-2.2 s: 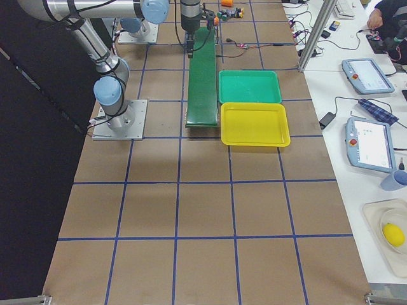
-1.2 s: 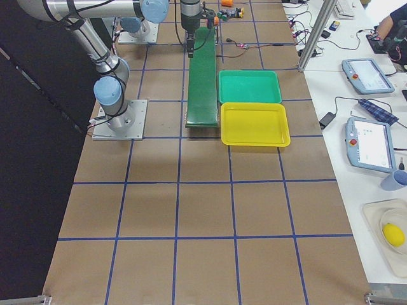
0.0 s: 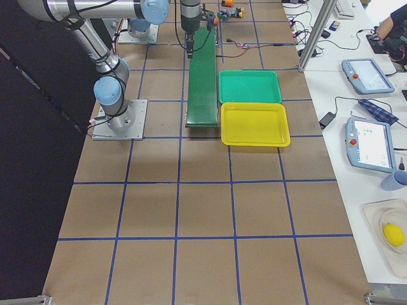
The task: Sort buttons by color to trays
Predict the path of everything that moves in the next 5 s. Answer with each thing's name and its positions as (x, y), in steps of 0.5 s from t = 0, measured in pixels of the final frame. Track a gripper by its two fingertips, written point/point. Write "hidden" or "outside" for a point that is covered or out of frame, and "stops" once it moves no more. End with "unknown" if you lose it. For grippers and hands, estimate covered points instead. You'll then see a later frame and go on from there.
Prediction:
orange cylinder with white print: (216, 21) (216, 21) (216, 21) (216, 19) (217, 14) (211, 21) (204, 28) (202, 32) (201, 35) (201, 37) (200, 38)
robot's left gripper: (225, 0)/(226, 7) (220, 15)/(222, 22) (215, 21)/(216, 26) (219, 18)/(218, 21) (221, 16)/(217, 18) (213, 23)/(206, 24) (209, 30)/(202, 32) (213, 29)/(200, 33) (219, 13)/(208, 16) (229, 2)/(218, 3) outside

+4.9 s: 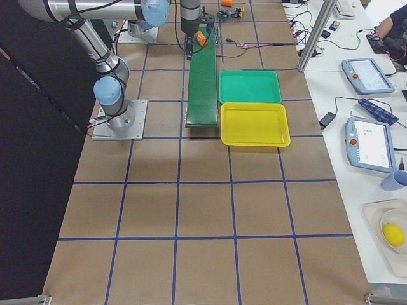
orange cylinder with white print: (200, 38) (200, 40) (200, 42) (201, 44) (201, 46) (201, 48) (201, 50) (201, 51) (201, 53) (201, 55) (201, 57)
plain orange cylinder: (226, 3) (226, 3) (226, 3) hidden hidden (214, 17) (211, 21) (204, 30) (202, 35) (202, 37) (202, 39)
robot's left gripper: outside outside/(226, 0) (233, 2)/(228, 6) (233, 3)/(230, 6) outside (223, 9)/(218, 11) (214, 22)/(207, 23) (211, 27)/(201, 30) (214, 19)/(202, 22) (219, 2)/(209, 5) (230, 1)/(220, 4)

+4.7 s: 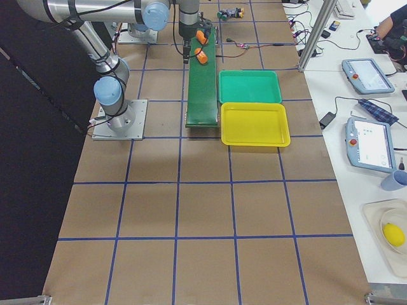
orange cylinder with white print: (201, 56) (201, 58) (201, 60) (201, 61) (200, 63) (201, 65) (201, 67) (201, 69) (202, 71) (202, 74) (202, 76)
plain orange cylinder: (202, 37) (202, 39) (202, 41) (202, 42) (202, 44) (202, 46) (202, 48) (202, 50) (202, 52) (202, 53) (202, 55)
robot's left gripper: (222, 0)/(213, 3) (232, 3)/(222, 5) (235, 10)/(224, 10) (236, 13)/(224, 13) (236, 13)/(224, 12) (235, 15)/(223, 14) (235, 17)/(223, 16) (235, 18)/(223, 18) (234, 19)/(223, 19) stops

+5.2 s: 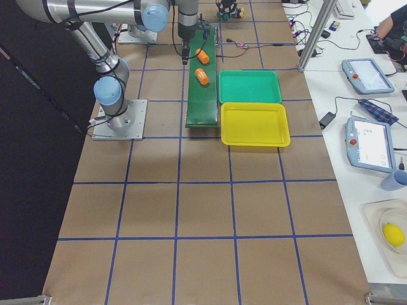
orange cylinder with white print: (202, 77) (202, 79) (202, 81) (202, 83) (202, 85) (202, 88) (202, 90) (202, 93) (202, 95) (202, 98) (202, 101)
plain orange cylinder: (202, 56) (202, 58) (202, 60) (202, 62) (202, 64) (202, 66) (202, 69) (203, 71) (203, 73) (203, 75) (203, 77)
green push button: (226, 14) (221, 16) (217, 18) (213, 20) (207, 29) (204, 35) (204, 38) (203, 40) (203, 42) (203, 43) (202, 45)
robot's left gripper: (232, 20)/(226, 20) (233, 18)/(228, 19) (231, 16)/(225, 17) (216, 26)/(212, 27) (208, 38)/(203, 40) (213, 32)/(204, 36) (220, 11)/(214, 17) (222, 5)/(218, 9) (227, 7)/(221, 12) (228, 9)/(222, 14) (229, 11)/(222, 15)

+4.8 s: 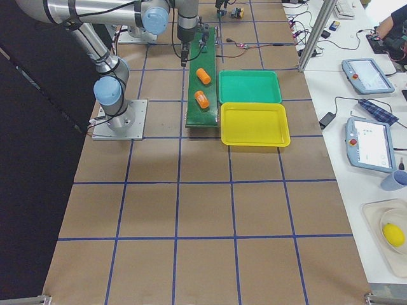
orange cylinder with white print: (202, 100) (202, 102) (202, 105) (202, 107) (202, 110) (202, 113) (203, 115) (204, 117) (205, 119) (206, 122) (212, 141)
plain orange cylinder: (203, 76) (203, 79) (203, 81) (203, 83) (203, 85) (203, 88) (203, 90) (203, 92) (203, 94) (203, 96) (203, 99)
green push button: (202, 44) (202, 47) (203, 50) (203, 52) (203, 55) (203, 57) (203, 58) (203, 60) (203, 62) (203, 64) (203, 65)
green push button: (222, 13) (222, 13) (222, 13) (222, 13) (222, 13) (220, 12) (216, 15) (212, 18) (213, 22) (213, 27) hidden
robot's left gripper: (228, 11)/(222, 15) (229, 12)/(222, 16) (229, 11)/(223, 15) (229, 10)/(223, 15) (229, 12)/(222, 16) (227, 13)/(222, 17) (222, 8)/(218, 12) (214, 18)/(213, 25) (204, 31)/(204, 38) (213, 26)/(213, 34) (222, 11)/(221, 18)
robot's right gripper: (185, 54)/(183, 66) (185, 54)/(183, 66) (184, 54)/(182, 67) (183, 55)/(181, 67) (183, 55)/(181, 67) (183, 55)/(181, 67) (183, 55)/(181, 67) (183, 55)/(181, 67) (184, 55)/(182, 67) (189, 57)/(183, 68) (200, 55)/(191, 66)

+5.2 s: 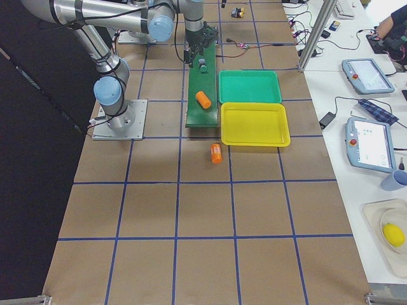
plain orange cylinder: (203, 100) (203, 102) (204, 104) (204, 106) (205, 108) (205, 111) (205, 113) (206, 116) (206, 118) (207, 126) (209, 140)
green push button: (203, 66) (203, 68) (203, 70) (203, 72) (203, 74) (203, 76) (202, 77) (215, 77) (229, 77) (238, 79) (240, 84)
robot's left gripper: (227, 4)/(226, 10) outside/(237, 4) outside/(246, 4) (250, 3)/(247, 9) (247, 7)/(245, 13) (246, 9)/(244, 14) (245, 11)/(244, 13) (242, 3)/(242, 5) (230, 10)/(230, 13) (217, 29)/(217, 33) (212, 32)/(211, 36)
robot's right gripper: (202, 56)/(191, 67) (206, 60)/(193, 69) (208, 62)/(193, 69) (214, 62)/(199, 67) (215, 65)/(200, 69) (214, 70)/(199, 73) (210, 76)/(196, 77) (208, 76)/(201, 77) (227, 70)/(221, 72) (243, 80)/(234, 83) (245, 69)/(229, 74)

